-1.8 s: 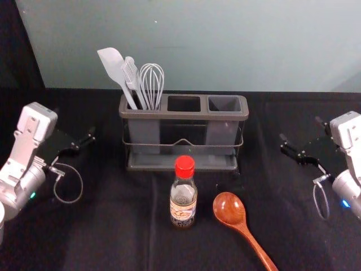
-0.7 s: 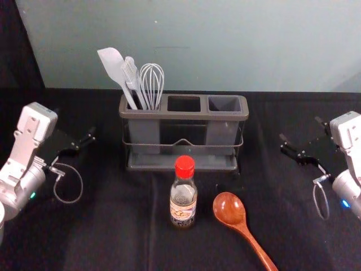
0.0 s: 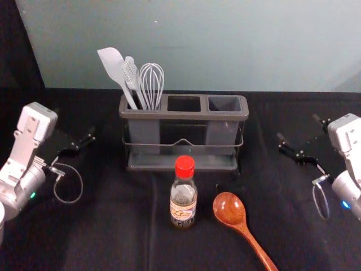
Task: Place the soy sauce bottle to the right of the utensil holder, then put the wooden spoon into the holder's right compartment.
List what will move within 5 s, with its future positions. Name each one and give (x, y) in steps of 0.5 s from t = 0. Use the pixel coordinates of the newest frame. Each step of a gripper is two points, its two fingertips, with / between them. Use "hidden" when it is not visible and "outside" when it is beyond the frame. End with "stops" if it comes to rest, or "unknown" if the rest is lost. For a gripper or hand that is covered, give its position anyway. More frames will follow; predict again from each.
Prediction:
robot's right gripper: (280, 138)/(313, 119) (285, 130)/(319, 109) (296, 134)/(330, 108) (272, 136)/(302, 107) (220, 181)/(241, 148) (195, 190)/(214, 156) (177, 190)/(196, 155) (170, 182)/(190, 149) (171, 180)/(189, 150) (175, 173)/(185, 156) (176, 171)/(184, 158)

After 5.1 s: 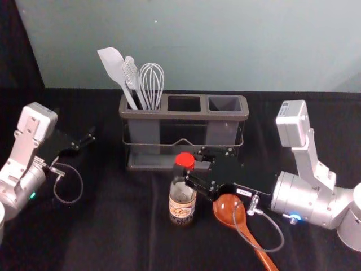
soy sauce bottle with red cap: (183, 191) (212, 176) (245, 166) (278, 155) (280, 149) (274, 144) (269, 140) (264, 138) stops
robot's right gripper: (176, 170)/(183, 157) (203, 155)/(211, 141) (267, 144)/(276, 132) (286, 133)/(295, 122) (280, 127)/(287, 117) (274, 124)/(281, 114) (271, 120)/(278, 110) (267, 116)/(274, 106) (265, 115)/(273, 106) (264, 117)/(274, 105) (260, 123)/(279, 100)

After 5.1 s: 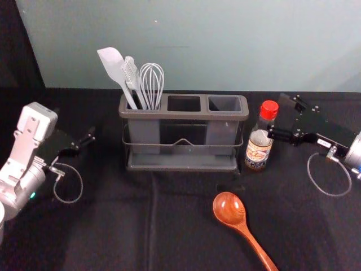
robot's right gripper: (260, 123)/(279, 100) (262, 122)/(281, 97) (269, 121)/(290, 92) (243, 171)/(263, 136) (221, 216)/(244, 185) (221, 220)/(247, 192) (221, 226)/(247, 201) (221, 224)/(247, 201) (219, 223)/(246, 201) (216, 224)/(243, 202) (214, 224)/(240, 202)

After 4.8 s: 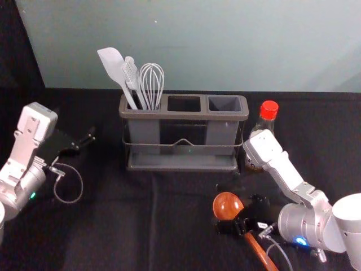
wooden spoon: (242, 228) (242, 228) (241, 229) (242, 215) (242, 202) (243, 189) (242, 134) (239, 77) (232, 56) (224, 45) (215, 33)
robot's right gripper: (215, 224)/(241, 202) (213, 223)/(239, 200) (214, 222)/(238, 201) (215, 221)/(237, 202) (216, 215)/(238, 195) (214, 177)/(238, 156) (215, 121)/(242, 98) (213, 62)/(245, 39) (205, 22)/(237, 1) (195, 11)/outside (193, 17)/outside

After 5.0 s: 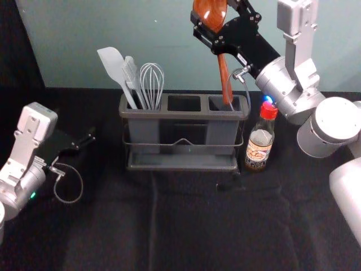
wooden spoon: (215, 33) (215, 42) (215, 51) (216, 62) (218, 72) (219, 81) (220, 86) (220, 92) (216, 102) stops
robot's right gripper: (193, 17)/outside (193, 23)/(222, 5) (192, 34)/(221, 16) (195, 45)/(224, 28) (198, 54)/(227, 38) (200, 62)/(228, 45) (202, 72)/(230, 54) (202, 72)/(230, 54) (200, 74)/(233, 53) (199, 76)/(232, 55) (210, 74)/(244, 54)

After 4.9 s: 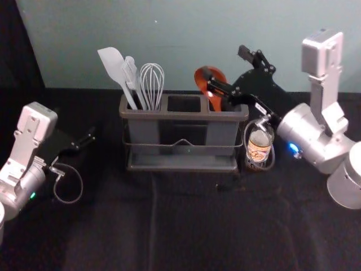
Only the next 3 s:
robot's right gripper: (205, 74)/(240, 53) (234, 86)/(271, 70) (263, 113)/(305, 100) (276, 145)/(317, 138) (270, 155)/(309, 148) stops

